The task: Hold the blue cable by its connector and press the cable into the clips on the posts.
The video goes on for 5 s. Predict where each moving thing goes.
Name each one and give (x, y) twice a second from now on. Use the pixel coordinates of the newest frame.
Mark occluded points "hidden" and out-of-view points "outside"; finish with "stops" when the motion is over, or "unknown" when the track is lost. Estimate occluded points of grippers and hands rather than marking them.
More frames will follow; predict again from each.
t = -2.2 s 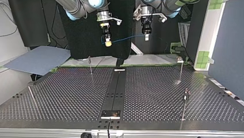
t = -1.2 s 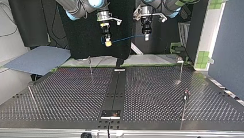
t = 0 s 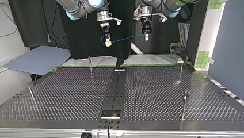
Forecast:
blue cable: (140, 35) (140, 35) (140, 35) (140, 35) (142, 33) (148, 30) (151, 32) (150, 37) (148, 46) (151, 54) (159, 61)
robot's left gripper: (147, 40) (147, 40) (147, 40) (147, 38) (149, 38) (153, 33) (154, 37) (155, 43) (156, 52) (164, 63) (176, 71)
robot's right gripper: (109, 44) (109, 44) (109, 44) (109, 44) (110, 43) (123, 39) (132, 31) (125, 35) (120, 45) (125, 54) (126, 63)

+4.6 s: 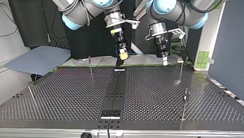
blue cable: (152, 56) (160, 63) (163, 69) (165, 75) (166, 80) (168, 83) (171, 85) (171, 85) (170, 84) (170, 85) (170, 91)
robot's left gripper: (166, 64) (178, 72) (185, 75) (188, 83) (193, 86) (201, 92) (211, 96) (208, 93) (203, 92) (206, 97) (208, 107)
robot's right gripper: (125, 56) (127, 64) (133, 71) (133, 79) (126, 84) (127, 84) (125, 85) (125, 84) (122, 82) (121, 83) (118, 86)

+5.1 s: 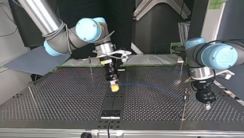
robot's left gripper: (208, 108) (208, 109) (200, 107) (201, 106) (201, 99) (196, 88) (195, 83) (185, 81) (175, 79) (172, 81) (170, 89)
robot's right gripper: (117, 86) (114, 89) (116, 90) (116, 90) (116, 90) (116, 90) (115, 90) (113, 90) stops

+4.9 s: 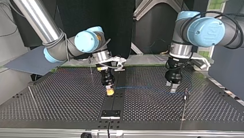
blue cable: (167, 92) (167, 95) (166, 94) (165, 94) (165, 94) (165, 94) (166, 94) (166, 94) (166, 94) (167, 89) (168, 85)
robot's left gripper: (171, 88) (167, 96) (159, 91) (163, 85) (165, 87) (167, 94) (169, 100) (171, 100) (171, 100) (169, 97) (162, 89)
robot's right gripper: (112, 90) (111, 90) (108, 92) (108, 92) (108, 91) (108, 91) (108, 91) (108, 91) (109, 91) (110, 89) (110, 79)

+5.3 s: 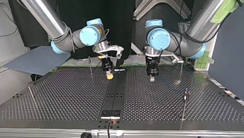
blue cable: (168, 84) (167, 82) (166, 80) (165, 78) (163, 76) (160, 76) (157, 77) (156, 75) (155, 70) (153, 66) (151, 61)
robot's left gripper: (153, 81) (149, 71) (145, 65) (142, 59) (135, 55) (129, 53) (125, 52) (120, 52) (114, 48) (111, 50) (108, 51)
robot's right gripper: (111, 75) (109, 66) (108, 60) (103, 54) (102, 44) (97, 38) (91, 42) (85, 45) (81, 47) (78, 48) (76, 51)

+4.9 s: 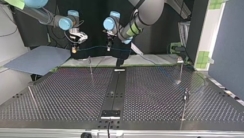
blue cable: (151, 62) (149, 60) (147, 61) (146, 61) (146, 61) (146, 63) (145, 65) (144, 67) (144, 69) stops
robot's left gripper: (109, 50) (104, 53) (99, 57) (99, 59) (100, 58) (100, 61) (102, 62) (103, 65) (106, 68) (107, 69) (109, 70)
robot's right gripper: (76, 50) (72, 54) (67, 57) (65, 58) (65, 58) (64, 60) (64, 61) (66, 62) (64, 65) (67, 66) (68, 68)

